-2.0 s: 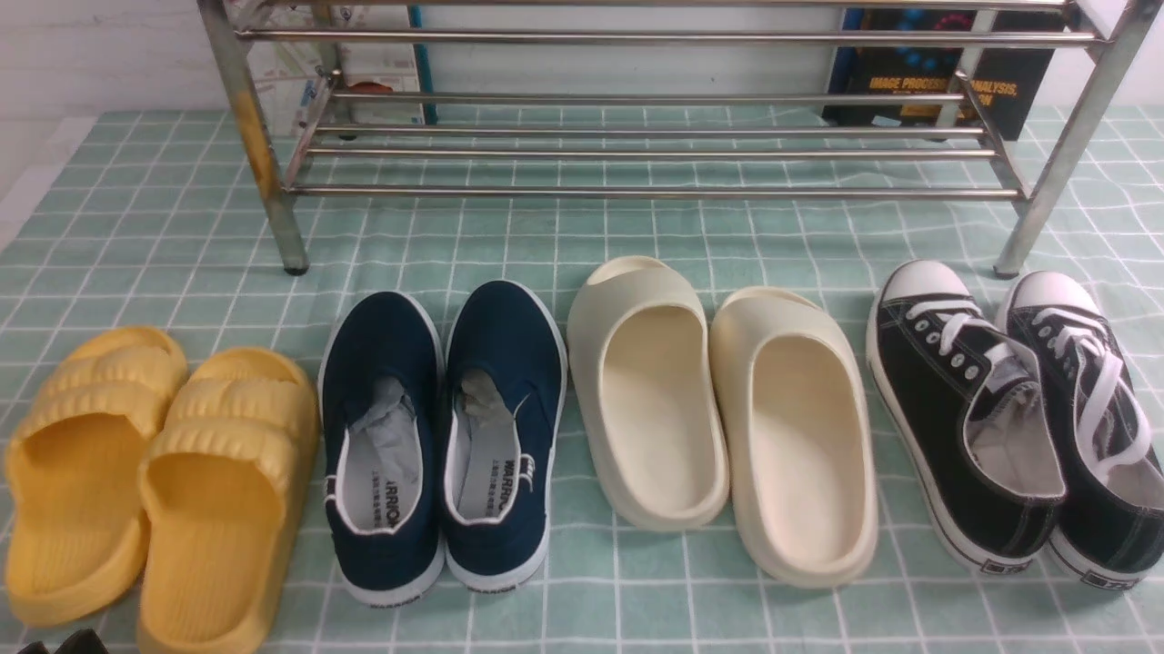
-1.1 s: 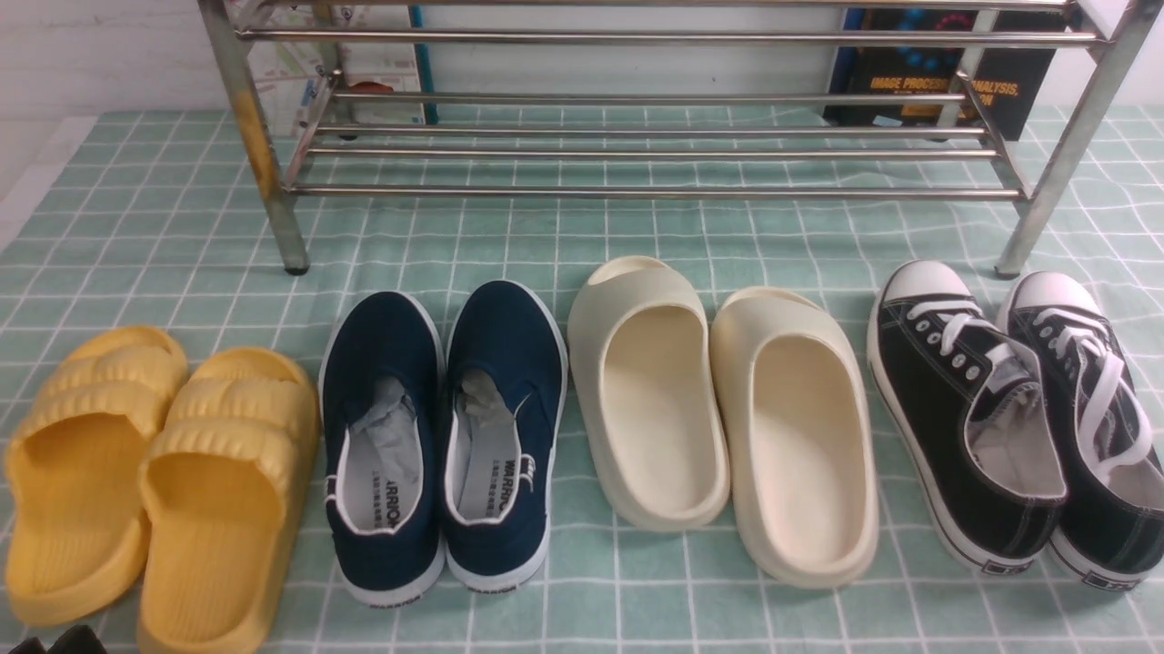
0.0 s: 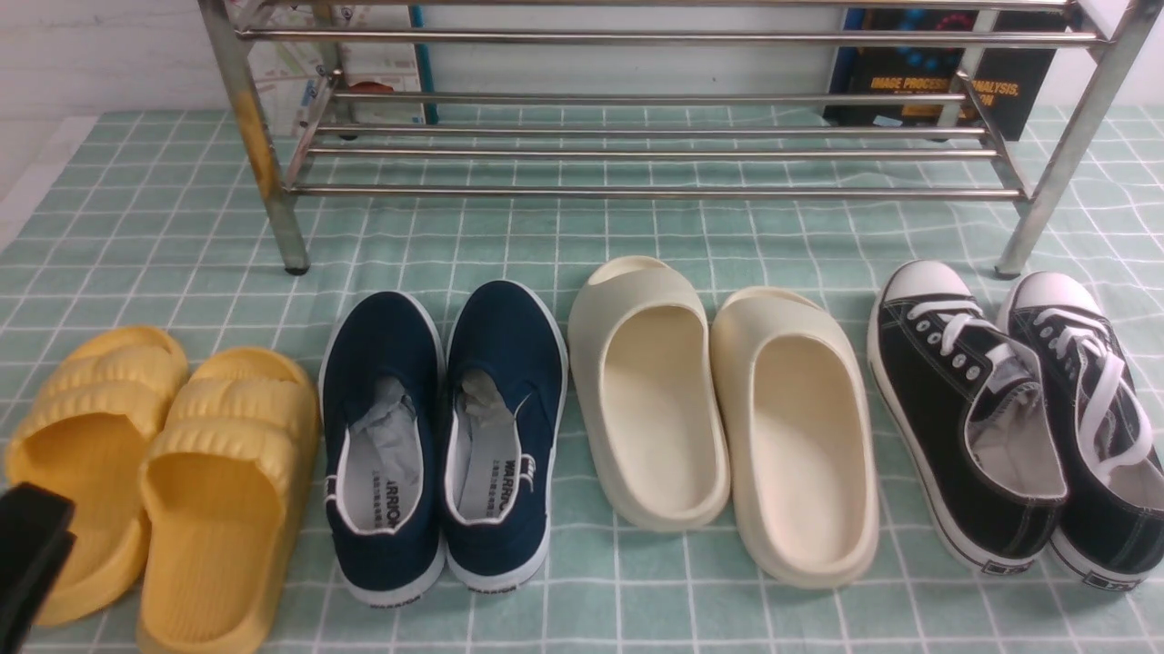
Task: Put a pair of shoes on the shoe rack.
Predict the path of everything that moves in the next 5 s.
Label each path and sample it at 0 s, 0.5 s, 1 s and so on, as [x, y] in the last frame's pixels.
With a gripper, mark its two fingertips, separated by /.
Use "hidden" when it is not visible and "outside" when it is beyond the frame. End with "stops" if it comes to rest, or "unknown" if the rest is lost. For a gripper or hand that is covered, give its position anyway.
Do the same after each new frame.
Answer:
navy slip-on shoe: [384, 447] [384, 447] [384, 447] [382, 442] [371, 416] [373, 330] [378, 229] [391, 167] [395, 156] [392, 161] [387, 172]
robot's left gripper: [50, 527]/[43, 497] outside [276, 433]/[293, 432] [336, 477]/[400, 474] [346, 460]/[350, 460] [297, 323]/[301, 322] [325, 237]/[328, 236] [359, 186]/[362, 186] [363, 173]/[366, 172] [353, 176]/[375, 171] [344, 181]/[382, 173]

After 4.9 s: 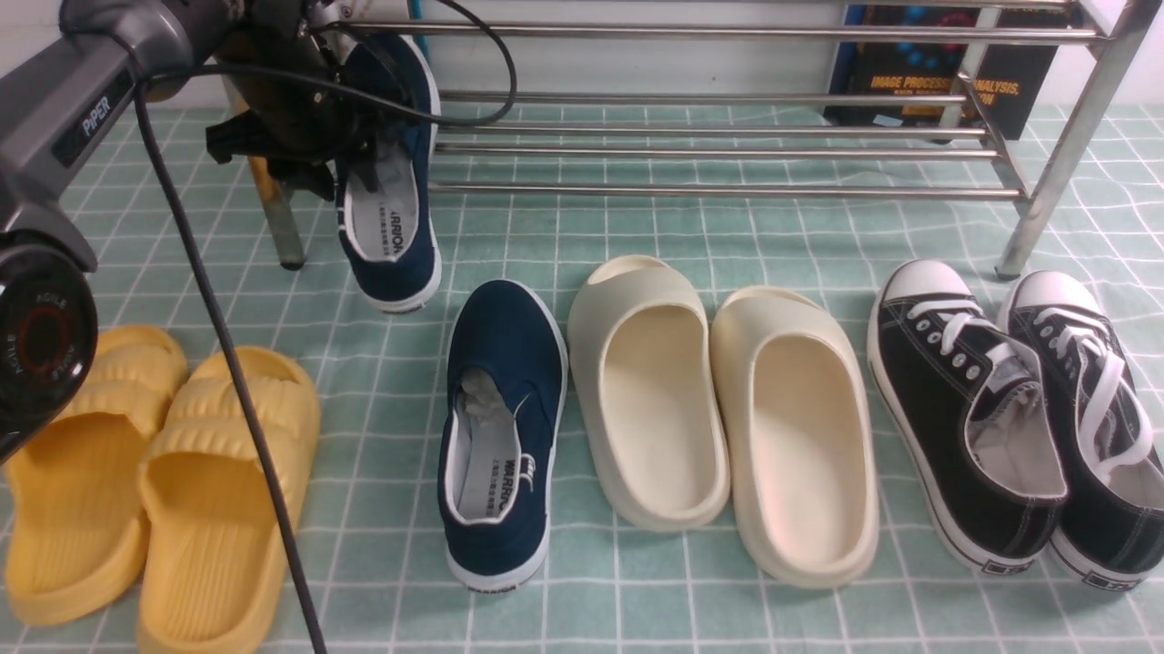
navy slip-on shoe: [387, 171] [387, 176] [386, 182] [386, 182] [386, 182] [386, 182] [386, 182] [433, 160] [433, 127] [400, 132] [381, 142]
robot's left gripper: [345, 177]/[383, 169] [335, 175]/[373, 168] [326, 177]/[350, 174] [330, 165]/[330, 165] [362, 244]/[363, 244] [361, 268]/[370, 266] [358, 288]/[404, 273] [371, 231]/[374, 230] [351, 177]/[354, 176] [336, 201]/[339, 199] [336, 207]/[339, 205]

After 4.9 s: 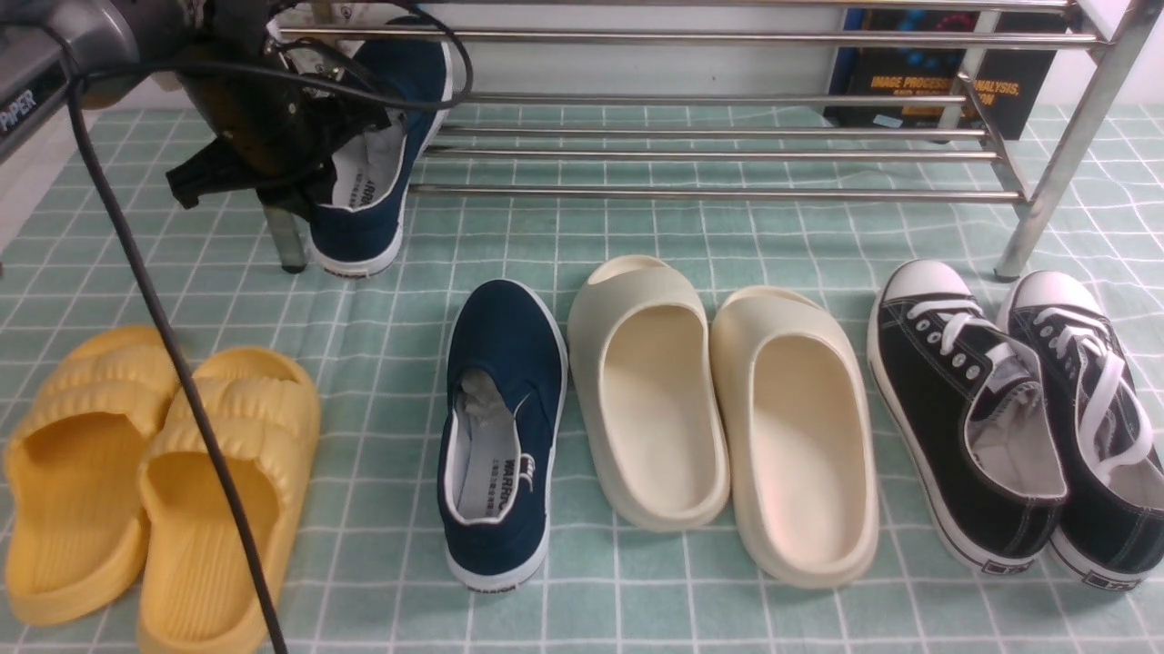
robot's left gripper: [334, 196]/[337, 195] [345, 179]/[348, 177] [348, 190]/[358, 184] [340, 165]/[371, 145] [298, 136]/[332, 124] [363, 240]/[363, 240] [377, 214]/[377, 214] [379, 217]/[380, 217] [308, 173]/[359, 167] [400, 409]/[447, 410] [445, 497]/[481, 495]

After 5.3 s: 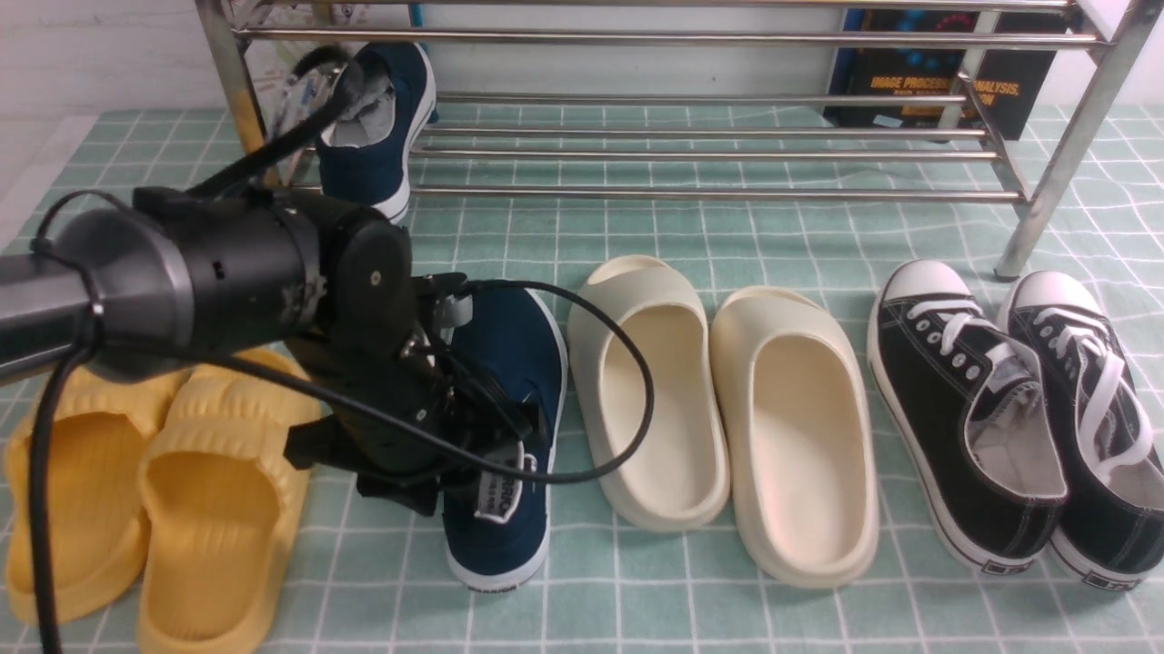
navy slip-on shoe: [502, 436] [502, 435] [502, 434] [502, 366] [479, 249] [478, 204] [483, 179] [487, 153] stops
robot's left gripper: [449, 491]/[486, 488] [449, 482]/[487, 478] [462, 518]/[473, 517] [473, 418]/[476, 418] [437, 320]/[440, 319] [449, 225]/[452, 225] [441, 202]/[443, 201] [443, 171]/[461, 168] [422, 157]/[457, 150] [389, 110]/[411, 108] [487, 259]/[487, 259]

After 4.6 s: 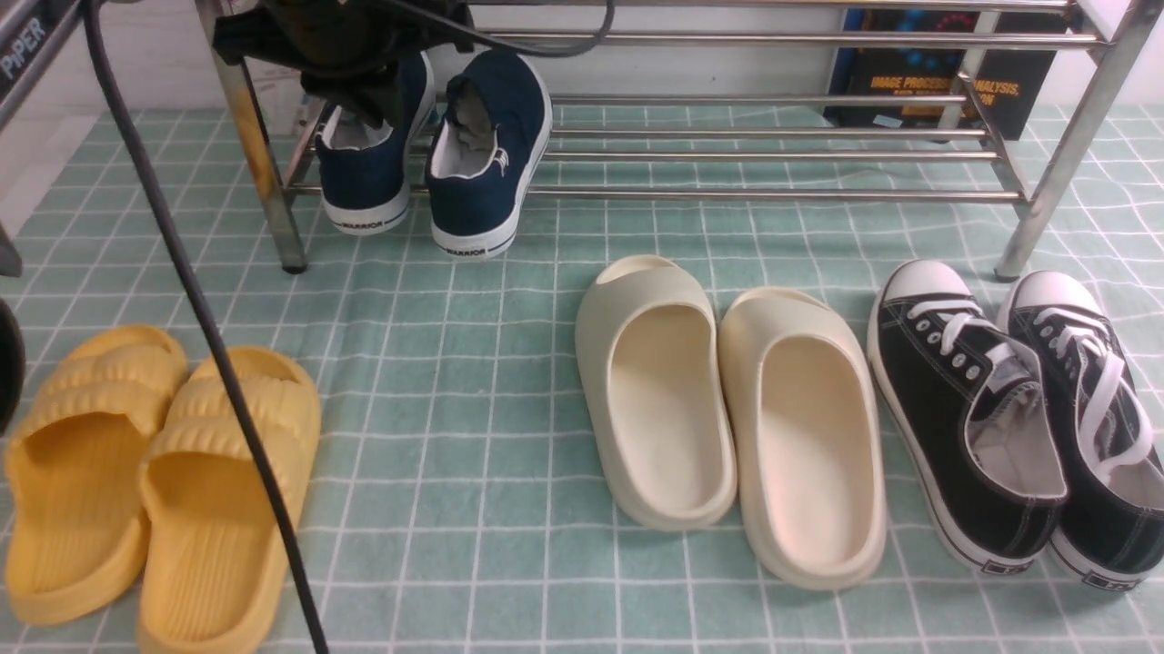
robot's left gripper: [401, 107]/[414, 106] [504, 246]/[504, 246] [506, 192]/[506, 192] [494, 150]/[494, 150] outside [75, 362]/[75, 362] outside outside [21, 609]/[21, 609] [103, 647]/[103, 647] [96, 648]/[97, 648]

